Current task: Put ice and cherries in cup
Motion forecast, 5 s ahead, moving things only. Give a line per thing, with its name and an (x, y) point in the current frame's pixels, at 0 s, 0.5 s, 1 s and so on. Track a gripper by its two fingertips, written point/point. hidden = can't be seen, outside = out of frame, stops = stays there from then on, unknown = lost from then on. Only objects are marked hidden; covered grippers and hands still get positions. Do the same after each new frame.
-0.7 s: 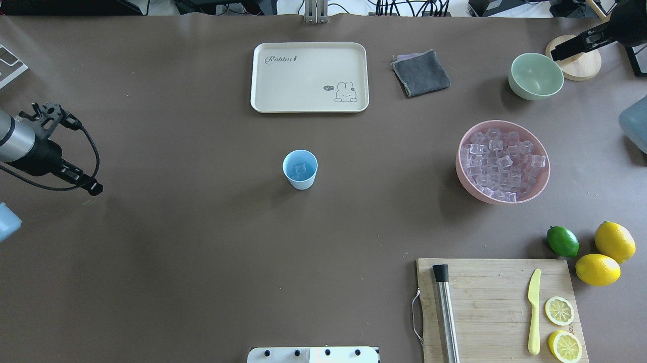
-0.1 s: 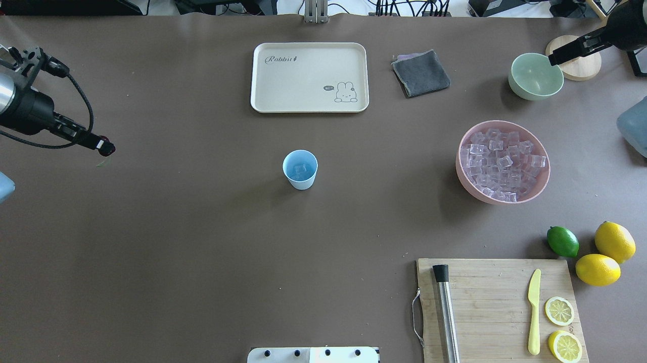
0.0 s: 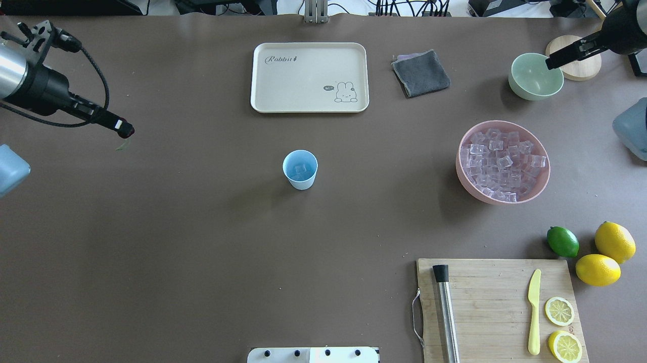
pair of dark cherries: (126, 133) (207, 123) (276, 119) (298, 130) (303, 150) (302, 162) (301, 171) stops
robot's left gripper: (118, 124)/(131, 130) (200, 95)/(214, 98) (262, 110)/(278, 114) (287, 120)/(303, 125) (291, 140)/(306, 145) (287, 156)/(302, 161) (286, 154)/(307, 162) (257, 124)/(290, 135) (176, 96)/(208, 109) (89, 81)/(120, 97) outside/(6, 83)
robot's right gripper: (548, 65)/(588, 49) (548, 72)/(586, 57) (550, 75)/(589, 61) (552, 77)/(590, 63) (553, 75)/(592, 61) (554, 75)/(593, 61) (554, 75)/(594, 61) (555, 76)/(594, 62) (567, 75)/(606, 63) (608, 71)/outside (637, 83)/outside

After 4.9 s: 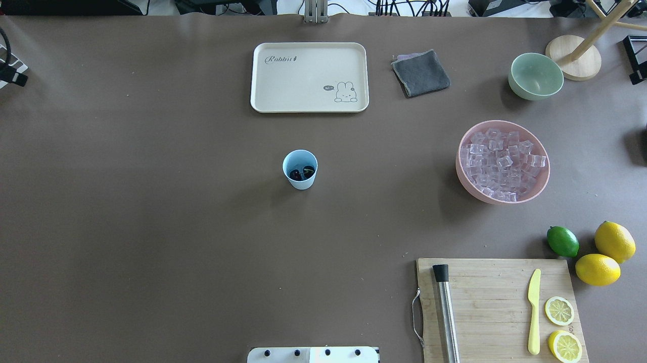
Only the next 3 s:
robot's left gripper: outside/(31, 82) outside outside outside outside outside outside
robot's right gripper: (633, 80)/outside (646, 89)/outside (644, 83)/outside (642, 75)/outside stops

